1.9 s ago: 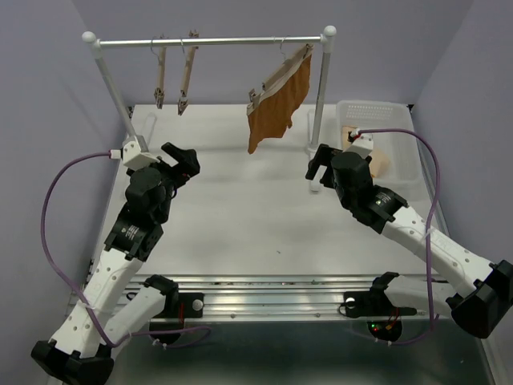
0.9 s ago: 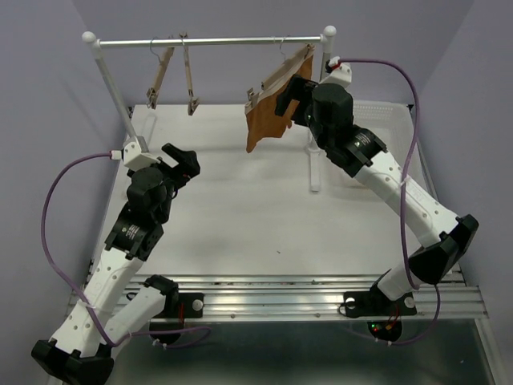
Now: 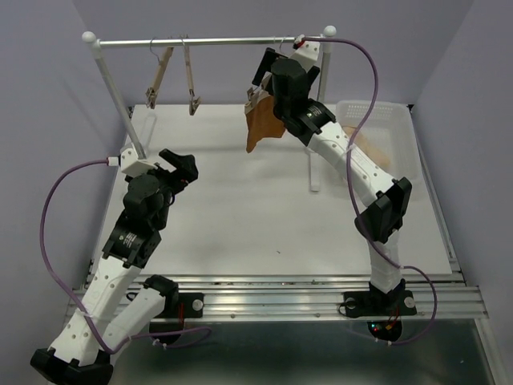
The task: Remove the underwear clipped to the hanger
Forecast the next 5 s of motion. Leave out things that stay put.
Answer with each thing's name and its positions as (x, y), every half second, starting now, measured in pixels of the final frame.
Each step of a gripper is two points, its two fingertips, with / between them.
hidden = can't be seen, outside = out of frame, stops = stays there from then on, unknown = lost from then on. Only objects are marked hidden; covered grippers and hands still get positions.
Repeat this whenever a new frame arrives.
brown underwear: (277, 102) (278, 100) (278, 99) (279, 96) (270, 92) (274, 83) (276, 94) (280, 119) (277, 156) (262, 176) (253, 181)
wooden clip hanger: (280, 72) (280, 71) (281, 71) (282, 69) (278, 67) (282, 58) (281, 70) (280, 98) (277, 140) (263, 163) (259, 165)
robot's left gripper: (167, 169)/(191, 156) (166, 171)/(190, 157) (163, 172)/(186, 158) (157, 173)/(180, 157) (154, 173)/(176, 157) (152, 174)/(174, 157) (152, 174)/(175, 157) (158, 174)/(181, 158) (186, 170)/(209, 158) (202, 165)/(220, 151) (203, 169)/(218, 151)
robot's right gripper: (265, 66)/(294, 76) (269, 65)/(290, 71) (272, 64)/(290, 68) (275, 67)/(286, 69) (277, 69)/(280, 69) (282, 63)/(286, 63) (282, 76)/(285, 75) (284, 99)/(287, 97) (281, 148)/(283, 145) (267, 167)/(268, 163) (263, 166)/(264, 163)

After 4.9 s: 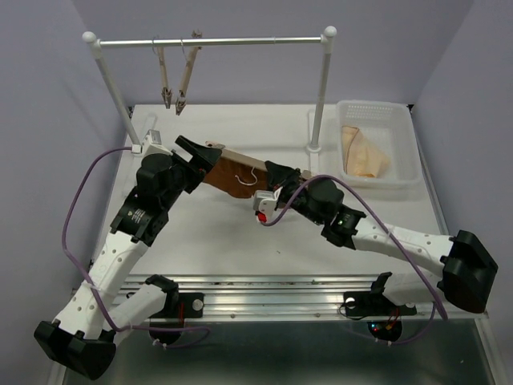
brown underwear: (252, 181) (255, 181) (259, 178) (259, 178) (258, 179) (259, 178) (251, 176) (249, 184) (248, 190) (261, 152) (284, 99)
wooden clip hanger: (259, 164) (261, 167) (261, 169) (261, 171) (261, 172) (261, 171) (251, 167) (250, 171) (250, 173) (267, 130) (286, 67)
robot's left gripper: (203, 168)/(219, 150) (205, 171)/(219, 151) (209, 169)/(220, 153) (210, 164)/(219, 152) (211, 160)/(216, 153) (215, 158)/(219, 152) (206, 150)/(212, 144) (205, 158)/(211, 152) (205, 157)/(224, 141) (197, 150)/(217, 133) (161, 152)/(181, 132)
robot's right gripper: (263, 165)/(264, 162) (261, 169)/(262, 167) (261, 170)/(262, 167) (260, 172)/(261, 169) (259, 173)/(260, 170) (261, 172)/(262, 170) (252, 170)/(253, 167) (251, 179)/(252, 175) (249, 177)/(250, 174) (260, 142)/(263, 140) (286, 69)/(290, 68)

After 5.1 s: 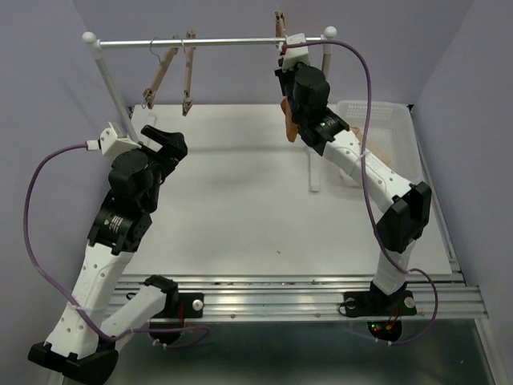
brown underwear: (289, 90) (283, 92) (289, 122) (292, 169) (290, 192) (288, 197) (286, 199) (285, 198) (284, 197) (281, 193) (275, 189)
wooden clip hanger: (289, 56) (283, 64) (292, 96) (292, 141) (289, 164) (287, 169) (286, 171) (285, 170) (285, 169) (285, 167) (282, 166)
robot's left gripper: (159, 153)/(180, 134) (159, 154)/(181, 135) (186, 128)/(213, 124) (222, 120)/(238, 139) (237, 134)/(238, 164) (241, 136)/(241, 167) (245, 142)/(244, 167) (245, 142)/(244, 164) (245, 148)/(244, 159) stops
robot's right gripper: (288, 64)/(291, 63) (285, 71)/(288, 70) (291, 99)/(294, 97) (291, 152)/(293, 149) (291, 172)/(293, 169) (288, 177)/(289, 174) (288, 175)/(289, 172) (288, 175)/(289, 172) (288, 174)/(289, 171) (289, 170)/(291, 167) (293, 169)/(294, 165)

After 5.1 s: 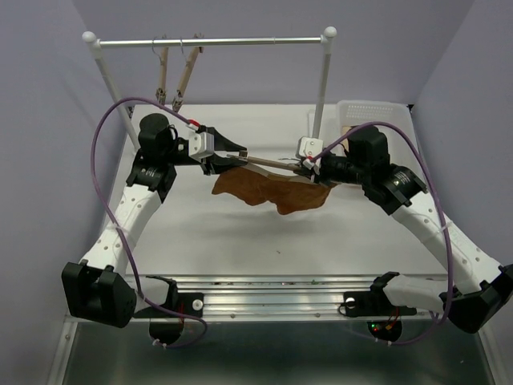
brown underwear: (273, 188) (283, 190) (283, 191) (285, 180) (264, 176) (262, 173) (261, 171) (268, 168) (266, 169) (266, 170) (263, 173)
wooden clip hanger: (281, 165) (286, 168) (285, 167) (294, 157) (271, 169) (269, 165) (268, 161) (269, 163) (269, 164) (269, 163) (263, 165)
robot's left gripper: (248, 150)/(248, 162) (249, 156)/(250, 167) (247, 144)/(251, 175) (225, 75)/(248, 97) (213, 120)/(235, 114) (208, 150)/(226, 135) (216, 150)/(229, 132) (223, 148)/(233, 135) (225, 144)/(232, 135) stops
robot's right gripper: (293, 169)/(293, 166) (296, 171)/(297, 168) (292, 172)/(293, 168) (300, 165)/(302, 162) (275, 165)/(277, 162) (272, 159)/(273, 157) (270, 161)/(272, 159) (270, 163)/(271, 161) (270, 164)/(271, 162) (270, 164)/(271, 162) (266, 170)/(268, 167)

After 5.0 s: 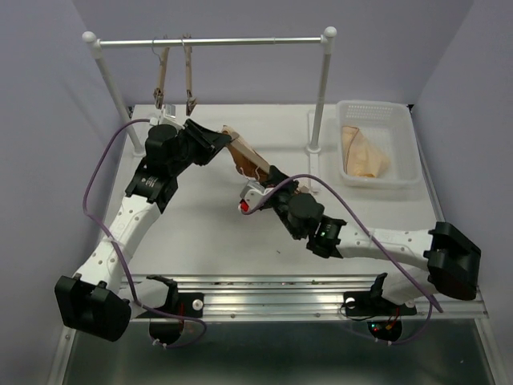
brown underwear: (264, 172) (259, 178) (259, 174) (253, 184) (256, 185) (256, 190) (256, 196) (254, 196) (253, 194) (242, 188) (239, 185)
wooden clip hanger: (264, 164) (260, 166) (258, 167) (256, 168) (256, 169) (257, 170) (259, 171) (257, 169) (256, 167) (253, 168) (249, 167)
robot's left gripper: (225, 142)/(229, 136) (227, 142)/(231, 137) (226, 144)/(231, 139) (230, 151)/(241, 139) (226, 157)/(243, 142) (202, 149)/(224, 142) (224, 149)/(242, 144) (234, 148)/(249, 141) (243, 153)/(258, 145) (256, 152)/(261, 149) (250, 149)/(255, 145)
robot's right gripper: (266, 169)/(267, 167) (265, 174)/(267, 172) (263, 175)/(265, 172) (263, 177)/(265, 174) (261, 181)/(262, 178) (259, 182)/(261, 179) (260, 177)/(262, 176) (256, 173)/(258, 171) (253, 172)/(256, 170) (253, 177)/(256, 175) (266, 180)/(289, 166)

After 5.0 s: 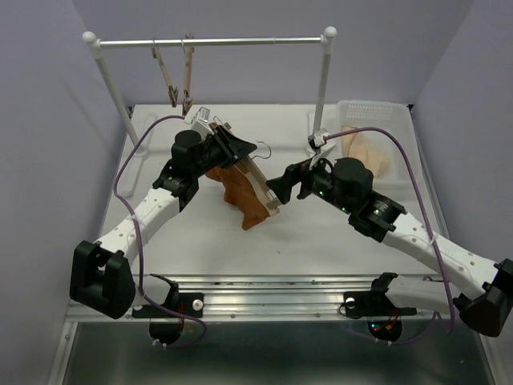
brown underwear: (239, 185) (238, 183) (237, 181) (238, 179) (238, 174) (238, 172) (234, 169) (232, 168) (246, 168) (238, 177) (234, 176)
wooden clip hanger: (249, 167) (249, 166) (249, 165) (250, 167) (252, 170) (253, 170) (253, 168) (253, 163) (259, 155) (248, 166) (244, 165)
robot's left gripper: (250, 149)/(255, 145) (249, 147)/(254, 143) (248, 146)/(253, 143) (248, 147)/(253, 143) (258, 153)/(263, 151) (264, 159)/(268, 159) (261, 153)/(265, 151) (254, 155)/(267, 148) (241, 159)/(256, 148) (238, 160)/(250, 148) (243, 155)/(243, 154)
robot's right gripper: (266, 180)/(289, 166) (270, 202)/(290, 189) (272, 201)/(281, 195) (273, 201)/(278, 197) (269, 206)/(288, 189) (274, 198)/(294, 180) (255, 208)/(264, 194) (264, 191)/(265, 190) (275, 182)/(278, 180) (271, 186)/(273, 184) (270, 186)/(272, 184)

